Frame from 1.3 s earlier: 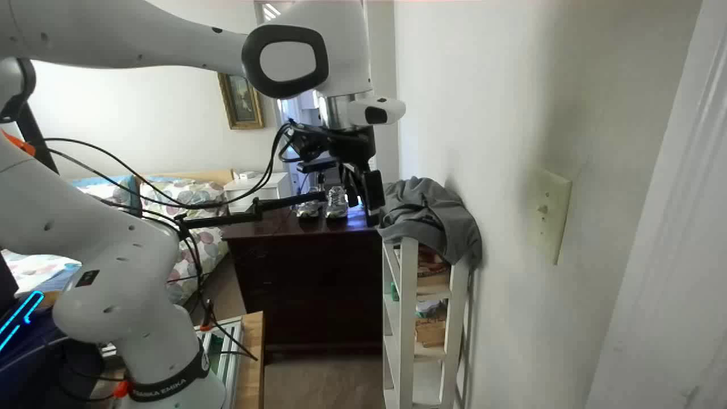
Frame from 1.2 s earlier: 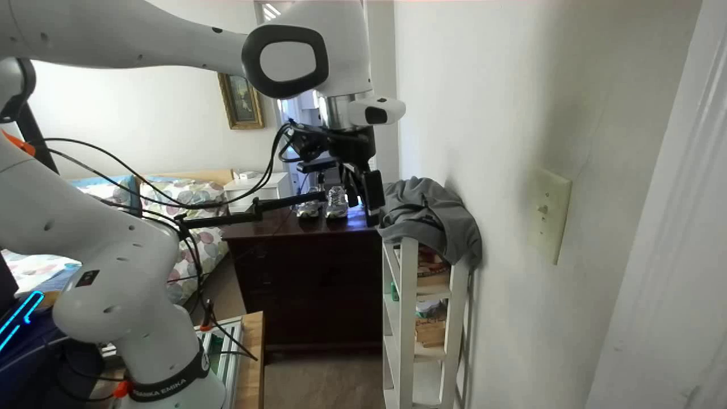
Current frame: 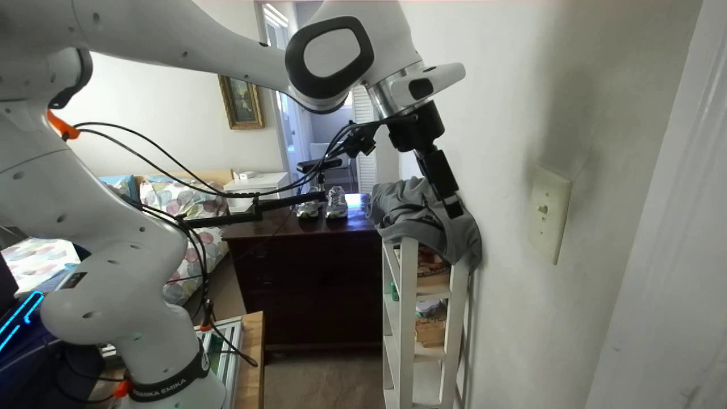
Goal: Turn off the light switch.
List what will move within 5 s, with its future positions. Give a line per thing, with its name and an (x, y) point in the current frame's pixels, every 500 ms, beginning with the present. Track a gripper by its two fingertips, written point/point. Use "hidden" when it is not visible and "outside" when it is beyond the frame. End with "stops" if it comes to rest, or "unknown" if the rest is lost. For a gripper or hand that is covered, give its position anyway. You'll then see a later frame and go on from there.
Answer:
gripper: (458, 216)/(446, 200) (502, 211)/(485, 196) (520, 215)/(501, 198) (527, 223)/(508, 204) (540, 223)/(519, 203) (541, 219)/(526, 206) (540, 217)/(530, 207) (539, 213)/(535, 209) (539, 212)/(536, 210) (536, 217)/(534, 215) (533, 230)/(530, 226)

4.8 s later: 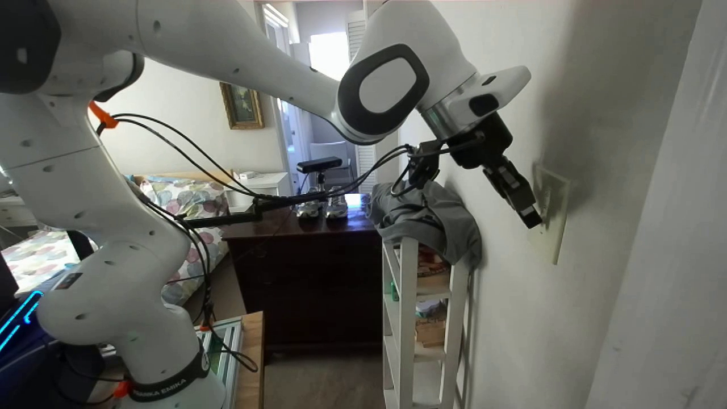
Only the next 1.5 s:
gripper: (536, 225)/(533, 223) (516, 244)/(507, 233) (463, 234)/(454, 215) (427, 204)/(421, 187)

